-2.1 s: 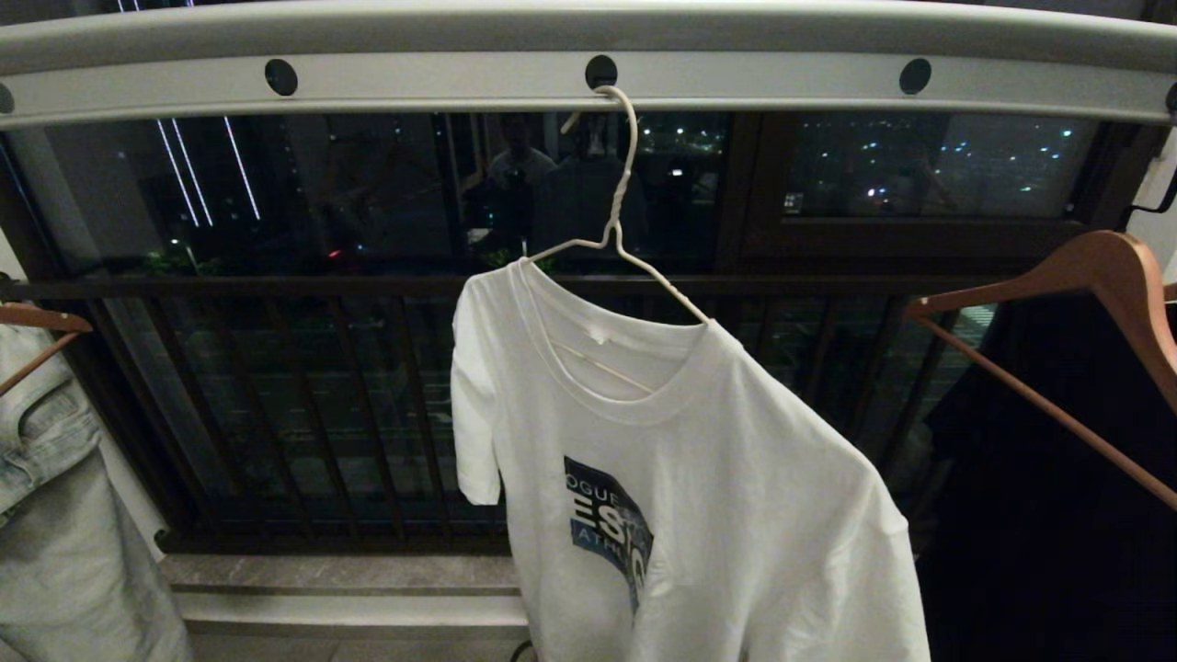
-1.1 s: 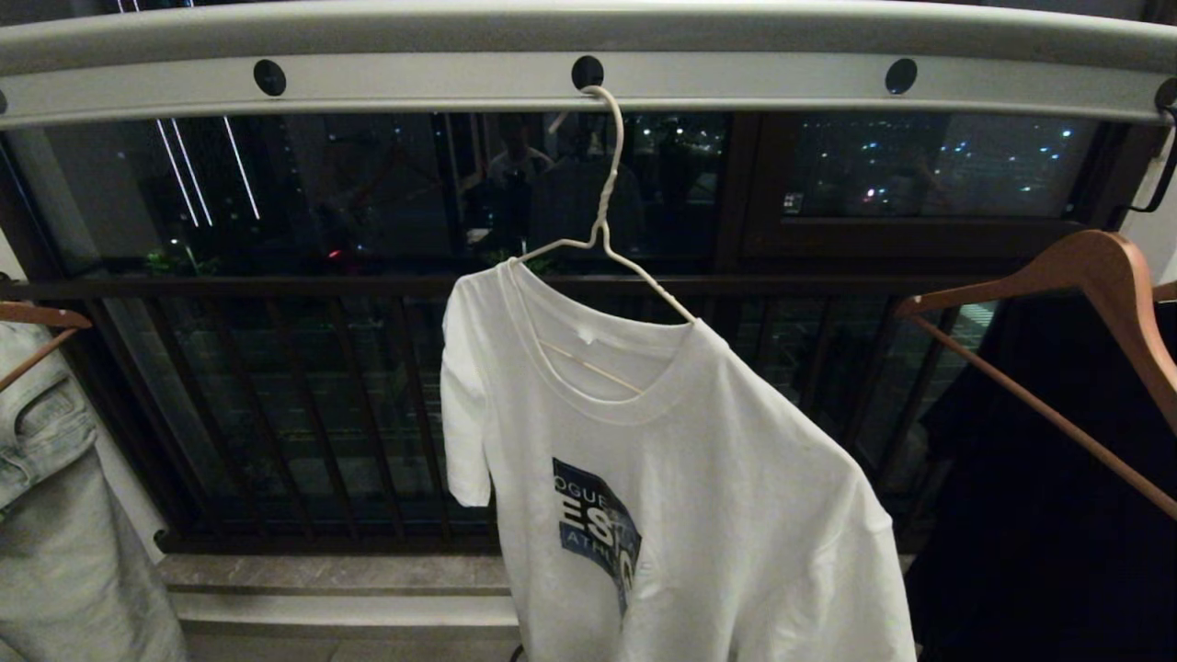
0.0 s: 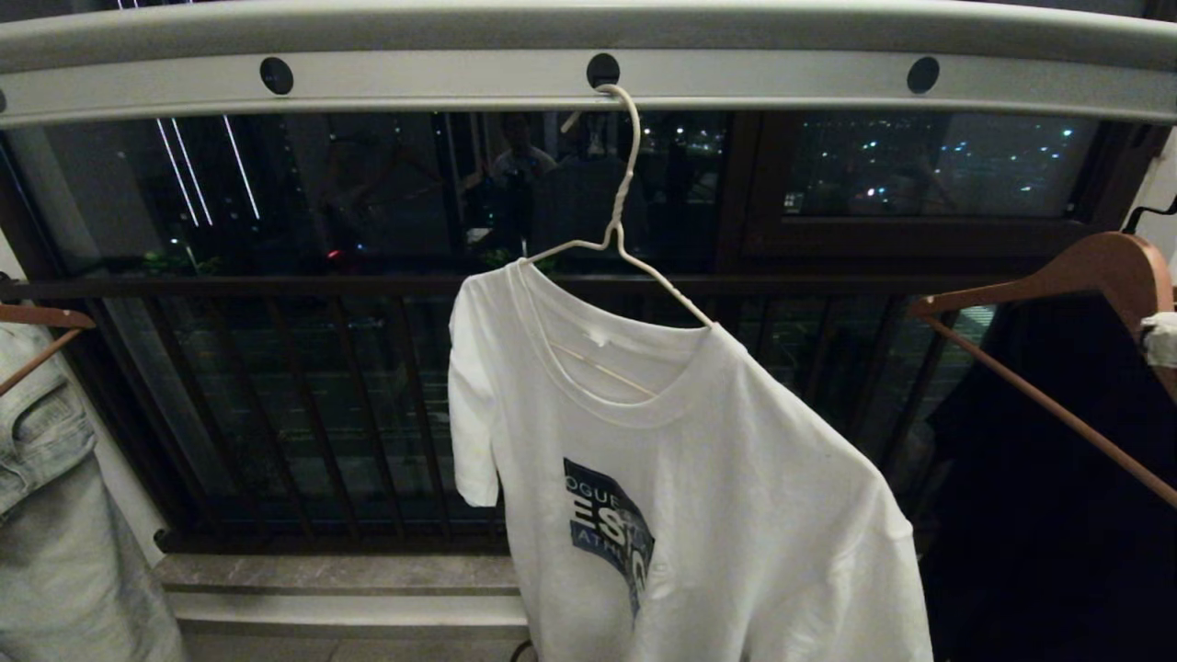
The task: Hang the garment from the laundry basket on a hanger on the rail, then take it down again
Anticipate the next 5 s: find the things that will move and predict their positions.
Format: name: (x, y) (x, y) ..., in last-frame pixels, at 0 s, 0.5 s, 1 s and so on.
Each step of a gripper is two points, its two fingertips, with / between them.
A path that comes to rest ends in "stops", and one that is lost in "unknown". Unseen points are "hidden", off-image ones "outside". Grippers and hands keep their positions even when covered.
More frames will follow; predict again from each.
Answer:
robot's right gripper: (1145, 337)/(1144, 336) (985, 328)/(985, 326) (846, 317)/(855, 296) (707, 269)/(749, 228) (624, 254)/(685, 213) (591, 246)/(660, 207) (568, 248)/(640, 213) (558, 253)/(632, 219) (552, 253)/(604, 228) (567, 232)/(571, 230) (565, 222)/(569, 220)

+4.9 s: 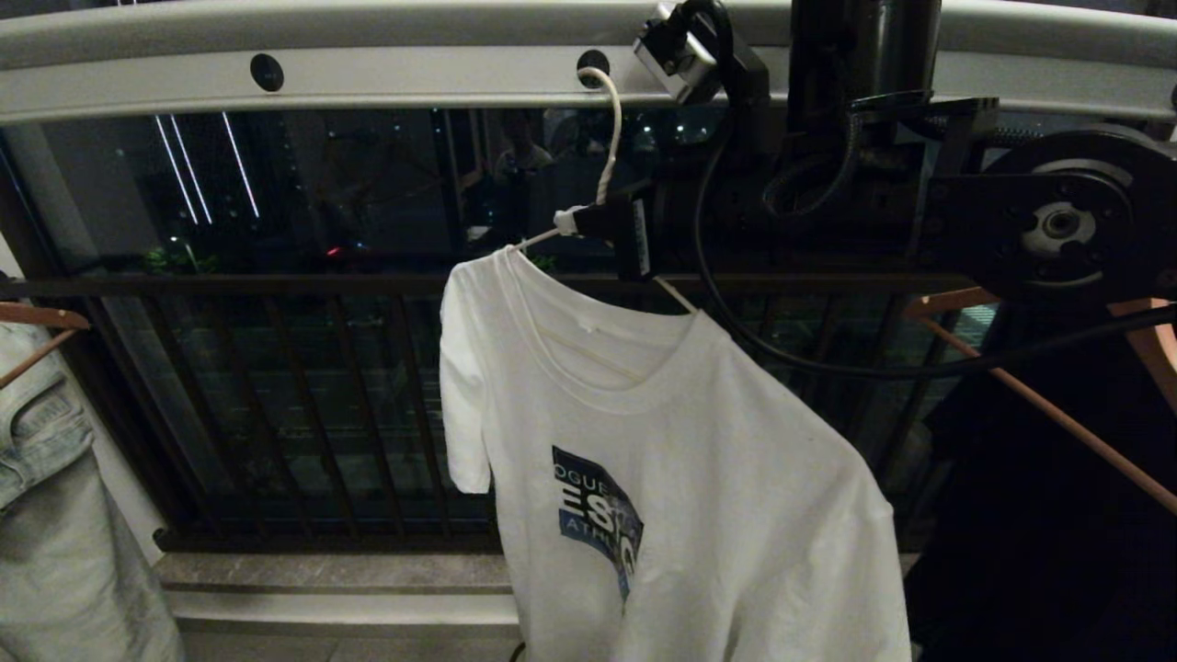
white printed T-shirt: (662, 500) (667, 502) (679, 506) (692, 506) (715, 506) (741, 522) (772, 572) (770, 615) (737, 623) (703, 631) (688, 637)
white wire hanger: (623, 294) (626, 294) (636, 296) (650, 290) (673, 276) (706, 279) (746, 332) (749, 398) (723, 424) (696, 450) (681, 465)
robot's right gripper: (564, 223)/(569, 221) (567, 223)/(571, 221) (576, 223)/(581, 221) (588, 211)/(592, 209) (602, 200)/(607, 198) (620, 173)/(625, 172) (677, 254)/(681, 251) (685, 333)/(689, 329) (681, 387)/(684, 383) (643, 397)/(645, 393) (638, 408)/(641, 404)

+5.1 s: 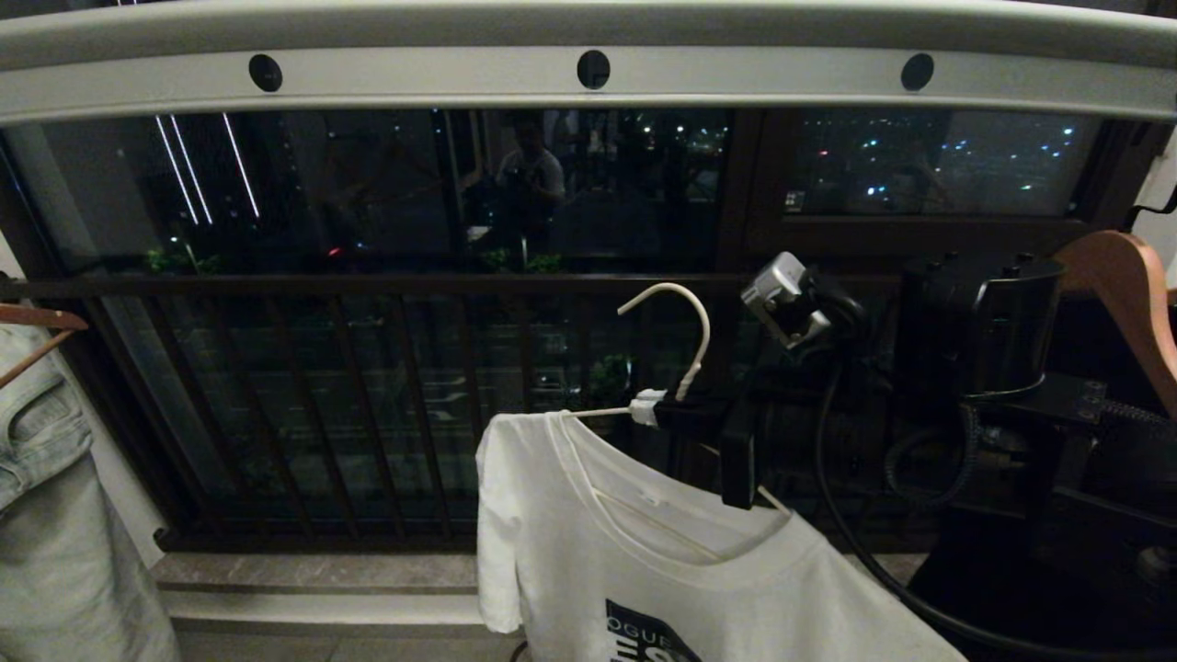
white printed T-shirt: (688, 638) (680, 625) (679, 625) (680, 593) (683, 573) (688, 572) (687, 573) (686, 573) (681, 569) (674, 561) (656, 553)
white wire hanger: (680, 465) (673, 458) (671, 456) (680, 427) (685, 410) (682, 410) (685, 408) (687, 407) (683, 401) (676, 393) (664, 396)
robot's left gripper: outside outside (99, 538)/(102, 540) (468, 394)/(470, 395) (526, 410)/(560, 416) (519, 402)/(599, 417) (523, 388)/(615, 401) (497, 380)/(593, 393) (494, 371)/(567, 377) (510, 362)/(514, 362) (495, 345)/(499, 345)
robot's right gripper: (637, 410)/(640, 406) (631, 404)/(634, 400) (630, 402)/(633, 399) (643, 373)/(646, 370) (651, 352)/(654, 350) (649, 355)/(652, 352) (650, 352)/(653, 349) (651, 348)/(654, 346) (652, 345)/(655, 343) (659, 341)/(662, 339) (655, 351)/(658, 348)

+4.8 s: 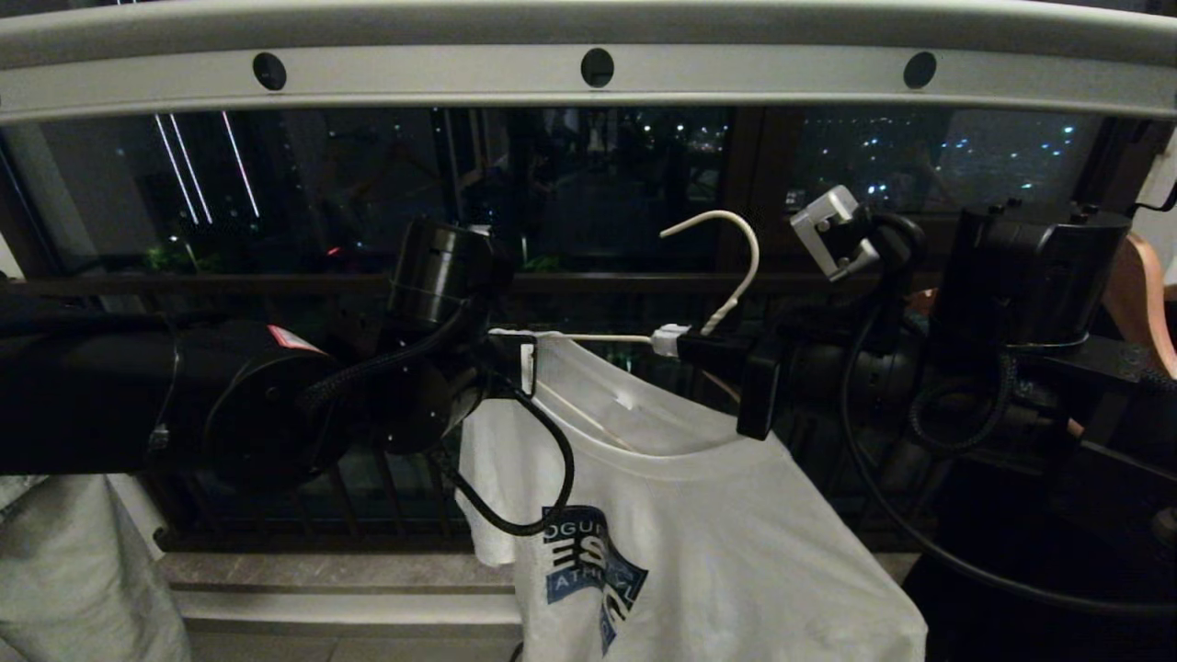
white printed T-shirt: (668, 557) (638, 547) (611, 537) (607, 535) (603, 533) (612, 547) (612, 544) (611, 540) (618, 528) (615, 536) (614, 547)
white wire hanger: (673, 390) (650, 405) (633, 416) (626, 420) (620, 425) (625, 413) (626, 401) (627, 390) stops
robot's left gripper: (492, 345)/(495, 345) (493, 340)/(496, 339) (488, 328)/(490, 327) (476, 306)/(478, 304) (478, 316)/(480, 314) (493, 336)/(495, 334) (517, 352)/(519, 351) (490, 329)/(492, 328) (483, 313)/(485, 312) (484, 323)/(486, 322) (504, 333)/(507, 332)
robot's right gripper: (660, 342)/(663, 340) (645, 368)/(649, 365) (636, 383)/(639, 381) (629, 395)/(633, 393) (630, 399)/(633, 397) (637, 385)/(640, 383) (629, 359)/(632, 357) (639, 355)/(642, 353) (642, 355)/(645, 353) (643, 367)/(645, 365) (633, 359)/(636, 358)

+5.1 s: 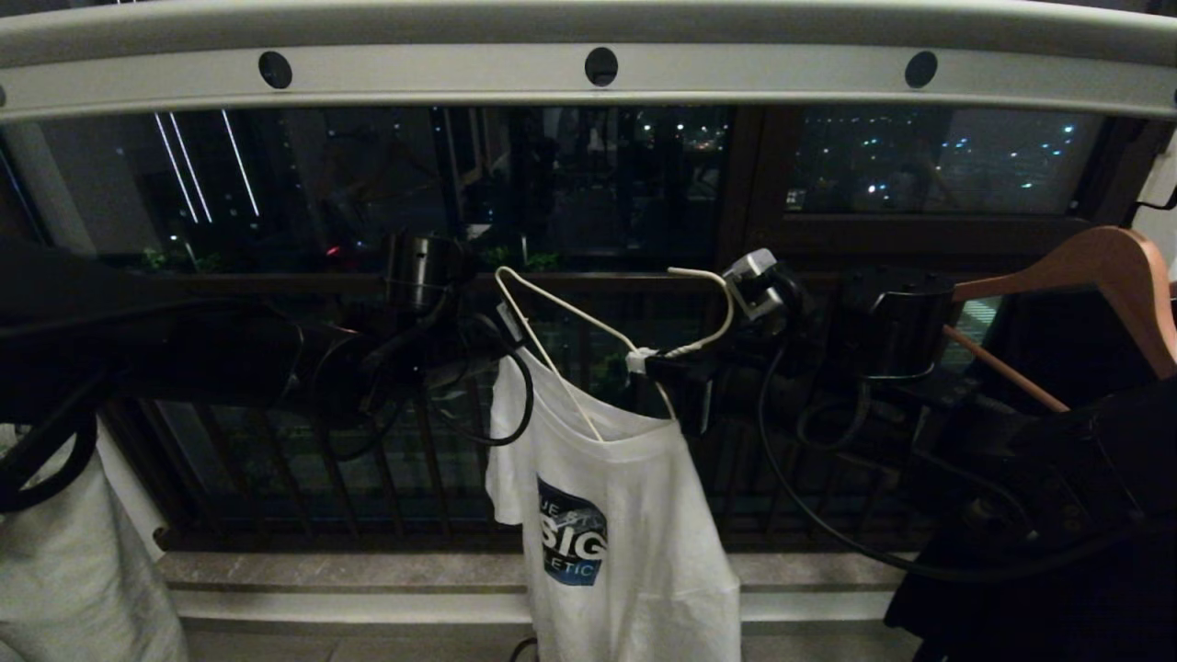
white printed T-shirt: (614, 550) (592, 565) (578, 568) (568, 573) (562, 589) (572, 606) (578, 615) (581, 627) (578, 641) stops
white wire hanger: (620, 392) (611, 371) (618, 350) (638, 330) (656, 338) (664, 349) stops
robot's left gripper: (508, 332)/(510, 331) (520, 335)/(523, 334) (543, 350)/(545, 349) (556, 360)/(559, 359) (557, 385)/(559, 384) (564, 431)/(566, 430) (565, 464)/(568, 463) (567, 475)/(570, 475) (547, 484)/(589, 477) (555, 480)/(581, 475) (562, 473)/(565, 472)
robot's right gripper: (631, 363)/(634, 361) (622, 345)/(625, 344) (623, 325)/(626, 324) (645, 293)/(649, 292) (662, 307)/(665, 306) (668, 309)/(671, 309) stops

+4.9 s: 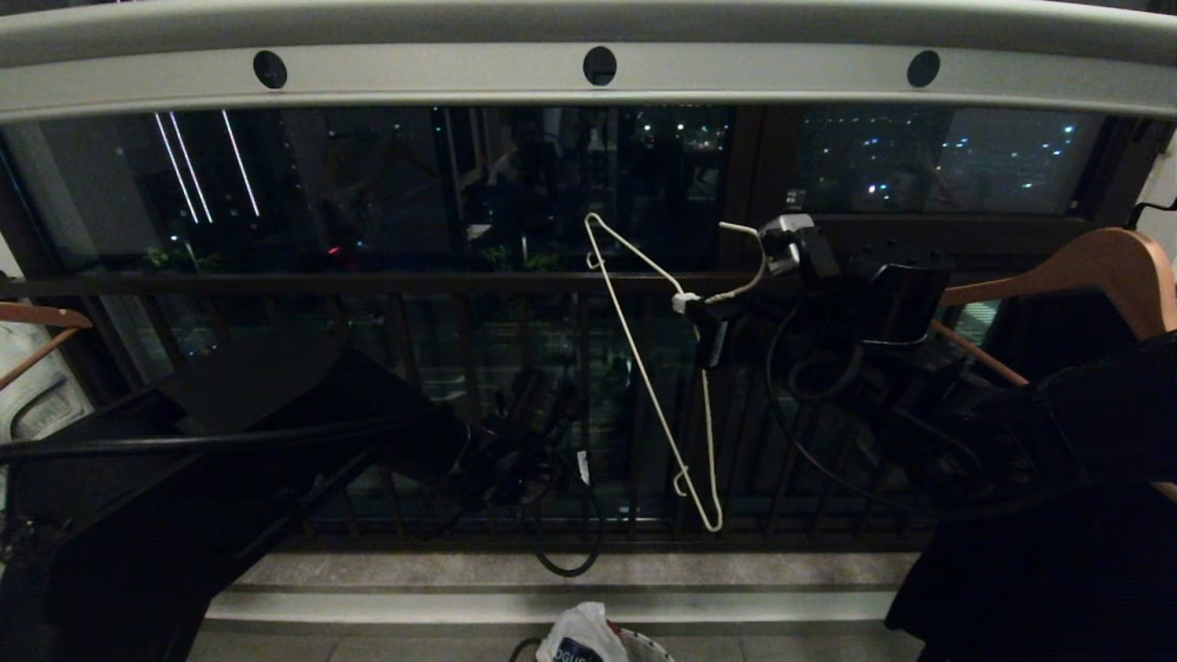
white wire hanger: (671, 344) (653, 378) (673, 400) (734, 415) (777, 386) (687, 330) (610, 296) (608, 280) (605, 263) (605, 255) (603, 275)
robot's left gripper: (564, 473)/(566, 473) (524, 443)/(527, 443) (446, 400)/(450, 401) (362, 353)/(366, 354) (312, 343)/(316, 344) (251, 324)/(256, 326) (241, 322)/(246, 323) (233, 317)/(238, 319) (213, 309)/(217, 311) (164, 294)/(168, 295) (152, 289)/(156, 290)
robot's right gripper: (677, 304)/(680, 304) (651, 343)/(654, 342) (661, 356)/(665, 355) (728, 353)/(732, 351) (779, 297)/(784, 295) (671, 238)/(677, 236) (591, 227)/(598, 226) (594, 218)/(600, 217) (587, 207)/(592, 205) (585, 204)/(590, 203) (578, 215)/(583, 213)

